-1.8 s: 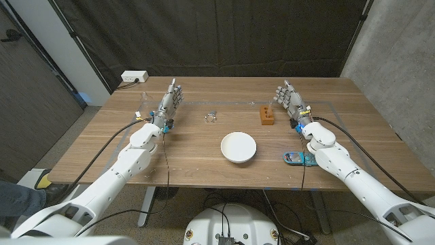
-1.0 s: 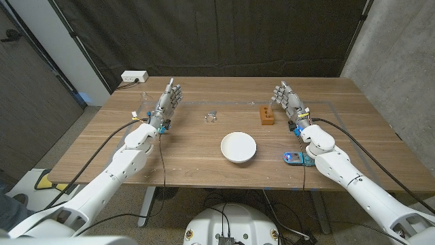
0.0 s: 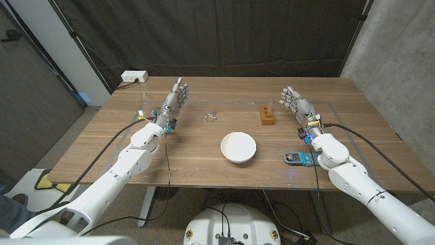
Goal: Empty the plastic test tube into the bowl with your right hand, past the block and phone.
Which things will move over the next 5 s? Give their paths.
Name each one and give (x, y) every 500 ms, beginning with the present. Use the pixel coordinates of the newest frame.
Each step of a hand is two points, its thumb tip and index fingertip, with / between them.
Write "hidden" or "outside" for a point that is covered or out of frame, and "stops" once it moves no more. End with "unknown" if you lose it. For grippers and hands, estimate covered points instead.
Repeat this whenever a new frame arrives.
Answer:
right robot hand: (288, 86)/(283, 89) (285, 91)/(283, 93) (283, 99)/(285, 95) (279, 102)/(284, 97) (274, 105)/(282, 98) (270, 107)/(278, 98) (267, 108)/(275, 99) (266, 109)/(273, 100) (266, 109)/(271, 101) stops

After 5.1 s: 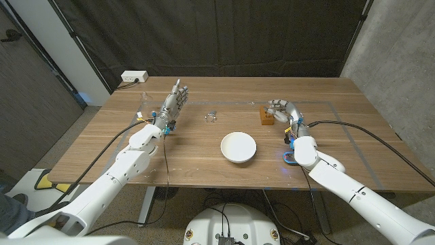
clear plastic test tube: (269, 110) (269, 110) (269, 110) (270, 110) (270, 110) (271, 110) (271, 110) (273, 107) (276, 105) (280, 102) (284, 102)
right robot hand: (265, 110)/(268, 102) (265, 111)/(269, 104) (266, 113)/(269, 106) (266, 113)/(269, 107) (266, 113)/(269, 108) (267, 113)/(269, 109) (268, 112)/(269, 109) (271, 109)/(270, 105) (274, 106)/(272, 102) (279, 105)/(277, 101) (284, 105)/(282, 100)

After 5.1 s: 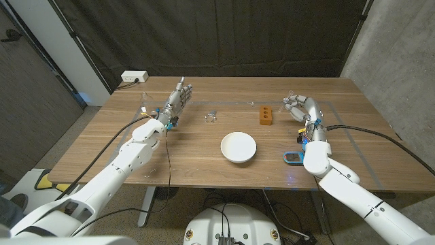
clear plastic test tube: (285, 101) (292, 101) (298, 102) (296, 105) (287, 107) (279, 110) (272, 112) (265, 114) (262, 116) (261, 117) (260, 119)
left robot hand: (184, 77)/(191, 85) (187, 76)/(195, 84) (194, 74)/(200, 83) (192, 74)/(198, 82) (189, 75)/(196, 83) (187, 76)/(195, 84) (186, 77)/(194, 85) (184, 78)/(193, 86) stops
right robot hand: (285, 105)/(283, 100) (292, 104)/(290, 99) (298, 105)/(296, 100) (295, 108)/(293, 103) (287, 113)/(285, 106) (280, 116)/(278, 108) (272, 118)/(272, 110) (265, 120)/(265, 112) (262, 122)/(263, 114) stops

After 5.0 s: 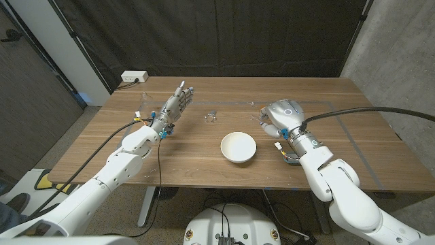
clear plastic test tube: (260, 119) (257, 120) (255, 120) (255, 119) (257, 116) (257, 112) (257, 109) (254, 106) (251, 104) stops
right robot hand: (260, 122)/(261, 114) (258, 123)/(258, 114) (256, 123)/(255, 114) (256, 122)/(254, 112) (258, 119)/(254, 109) (259, 116)/(254, 105) (258, 113)/(253, 103) (255, 110)/(249, 102) (252, 108)/(247, 101) stops

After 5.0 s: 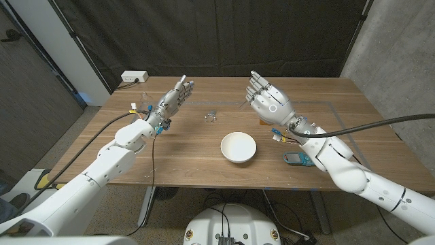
clear plastic test tube: (250, 101) (249, 99) (248, 99) (248, 98) (249, 96) (250, 95) (252, 93) (253, 91) (255, 91) (257, 91) (261, 92)
right robot hand: (251, 105)/(247, 97) (249, 103)/(245, 96) (249, 103)/(245, 95) (248, 101)/(246, 93) (249, 99)/(247, 91) (251, 98)/(248, 90) (253, 97)/(250, 90) (254, 95)/(251, 89) (255, 94)/(253, 88) (258, 93)/(256, 89) (260, 93)/(259, 89)

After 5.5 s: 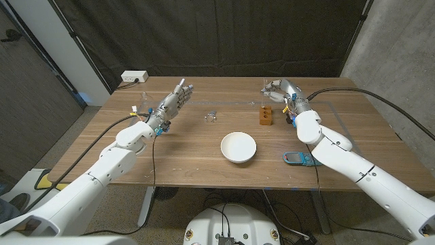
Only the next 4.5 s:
clear plastic test tube: (264, 93) (265, 97) (267, 100) (269, 103) (270, 105) (270, 106) (270, 106) stops
right robot hand: (263, 93)/(262, 90) (265, 97)/(264, 94) (267, 100)/(266, 97) (268, 103)/(267, 100) (269, 104)/(268, 102) (269, 106)/(268, 103) (270, 106)/(268, 103) (269, 107)/(270, 103) (267, 108)/(271, 101) (266, 108)/(272, 98)

